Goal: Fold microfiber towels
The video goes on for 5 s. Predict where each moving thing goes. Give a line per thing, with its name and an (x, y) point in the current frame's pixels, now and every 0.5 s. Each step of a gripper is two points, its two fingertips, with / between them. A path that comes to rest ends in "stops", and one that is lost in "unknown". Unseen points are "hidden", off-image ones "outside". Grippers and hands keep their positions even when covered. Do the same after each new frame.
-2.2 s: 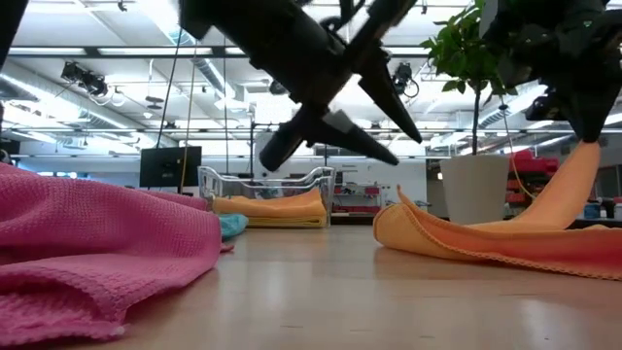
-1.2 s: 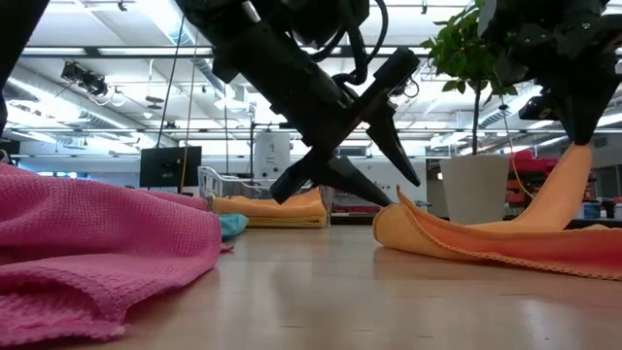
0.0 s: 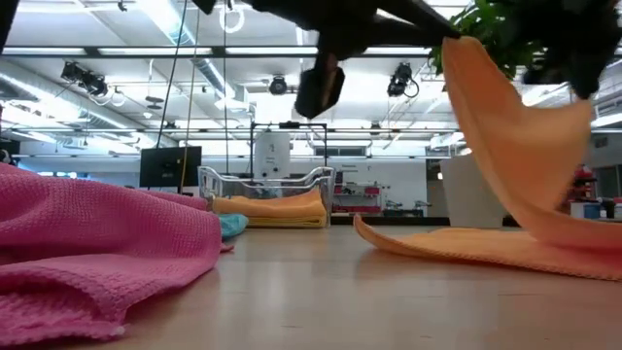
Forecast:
orange microfiber towel: (527, 185) (536, 205) (521, 250) (445, 190) (378, 128) (421, 138) (457, 186) (447, 226) (447, 235) (447, 240) (447, 248)
robot's left gripper: (458, 38)/(459, 35) (529, 21)/(530, 19) outside (309, 7)/(309, 7) outside outside (340, 57)/(341, 56) (295, 157)/(296, 157) (298, 168)/(299, 167) (289, 175)/(294, 173) (310, 177)/(321, 169)
robot's right gripper: (590, 98)/(590, 98) outside outside (446, 74)/(446, 74) (450, 13)/(450, 13) outside outside (543, 157)/(543, 157) (533, 185)/(533, 185) (510, 185)/(510, 185) (527, 180)/(530, 187)

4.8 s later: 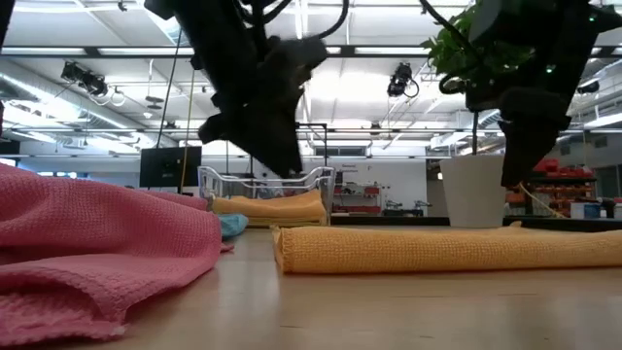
orange microfiber towel: (447, 248) (447, 248) (447, 248) (447, 249) (447, 250) (470, 252) (511, 249) (520, 248) stops
robot's left gripper: (288, 177)/(300, 172) (319, 233)/(320, 233) (313, 230)/(314, 230) (312, 245)/(313, 244) (339, 198)/(340, 198) (360, 260)/(360, 260) (474, 75)/(475, 74) (456, 94)/(452, 86) (462, 189)/(420, 219) (457, 234)/(414, 264) (462, 256)/(423, 286)
robot's right gripper: (507, 187)/(510, 188) (579, 209)/(580, 212) (594, 240)/(594, 240) (495, 218)/(495, 218) (564, 196)/(564, 196) (581, 245)/(581, 245) (528, 189)/(528, 189) outside outside outside outside

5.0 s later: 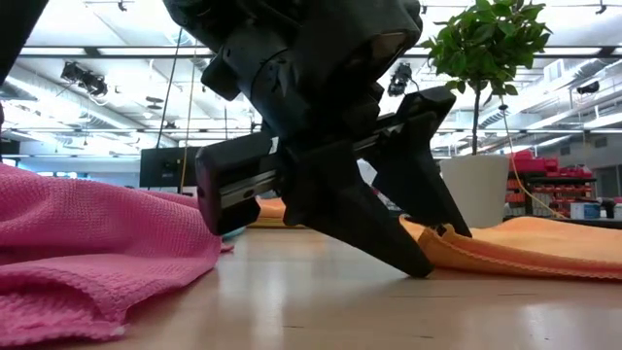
orange microfiber towel: (520, 248) (525, 250) (527, 251) (531, 231) (525, 168) (521, 206) (523, 218) (524, 227) (525, 231) stops
robot's left gripper: (462, 256)/(423, 286) (443, 273)/(432, 281) (441, 282)/(437, 285) (477, 206)/(477, 205) (441, 100)/(441, 99) (429, 174)/(430, 174) (432, 188)/(432, 187) (422, 191)/(431, 186) (439, 170)/(453, 153) (452, 215)/(454, 213) (445, 212)/(446, 211)
robot's right gripper: outside outside outside outside outside outside outside (609, 217)/(613, 217) (581, 193)/(596, 198) (611, 218)/(611, 218) (581, 223)/(582, 223)

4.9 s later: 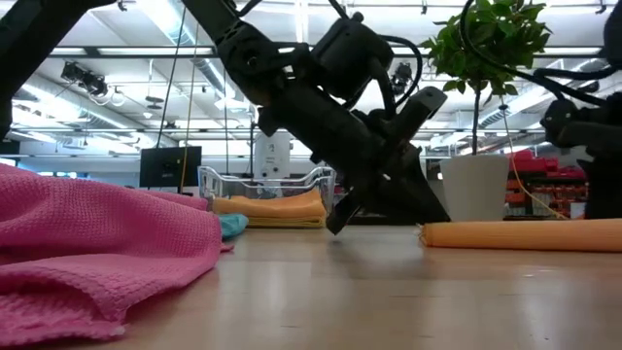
orange microfiber towel: (525, 234) (525, 234) (525, 234) (525, 234) (526, 235) (527, 235) (526, 224) (525, 211) (452, 195) (361, 179) (270, 163)
robot's left gripper: (446, 225)/(448, 223) (449, 115)/(451, 108) (455, 133)/(455, 137) (440, 208)/(439, 230) (447, 219)/(443, 239) (440, 236)/(436, 254) (430, 243)/(430, 252) (430, 218)/(431, 218) (344, 77)/(344, 76) (238, 77)/(238, 77) (234, 137)/(234, 137)
robot's right gripper: (592, 231)/(592, 231) outside outside outside outside outside outside outside (513, 58)/(510, 64) (330, 84)/(331, 87) (316, 139)/(318, 140)

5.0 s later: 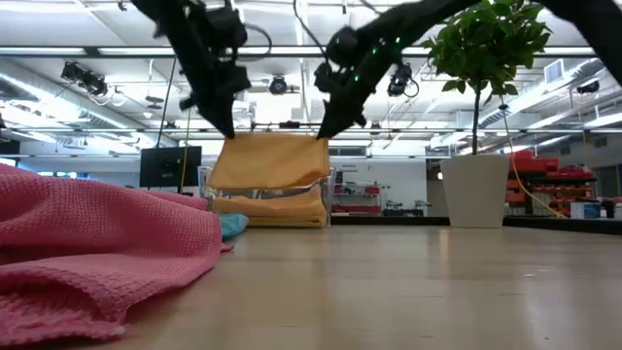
orange microfiber towel: (270, 163) (267, 183) (265, 192) (265, 195) (264, 195) (269, 197) stops
robot's left gripper: (234, 137)/(234, 137) (232, 174)/(232, 174) (232, 188)/(232, 188) (230, 188)/(232, 188) (233, 153)/(235, 154) (234, 150)/(234, 150) (232, 148)/(232, 148) (183, 100)/(184, 97) (52, 50)/outside outside outside
robot's right gripper: (316, 139)/(318, 140) (310, 164)/(312, 164) (313, 178)/(315, 178) (311, 172)/(317, 173) (292, 151)/(294, 152) (292, 183)/(292, 183) (302, 181)/(302, 181) (327, 97)/(327, 98) (405, 69)/(405, 69) (539, 43)/(539, 44) (565, 11)/(565, 11)

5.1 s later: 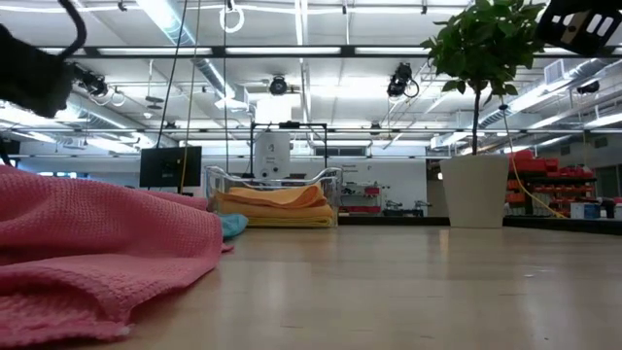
orange microfiber towel: hidden hidden (160, 47) (276, 54) (256, 45) (251, 49) (260, 45) (318, 115) (403, 164) (447, 185) (450, 187)
robot's left gripper: outside outside outside outside outside outside outside outside (259, 42)/outside (319, 206)/(319, 215) (345, 226)/(341, 237)
robot's right gripper: (566, 9)/(565, 9) outside/(583, 1) outside outside outside outside outside outside outside (451, 57)/(451, 57) (461, 65)/(461, 65)

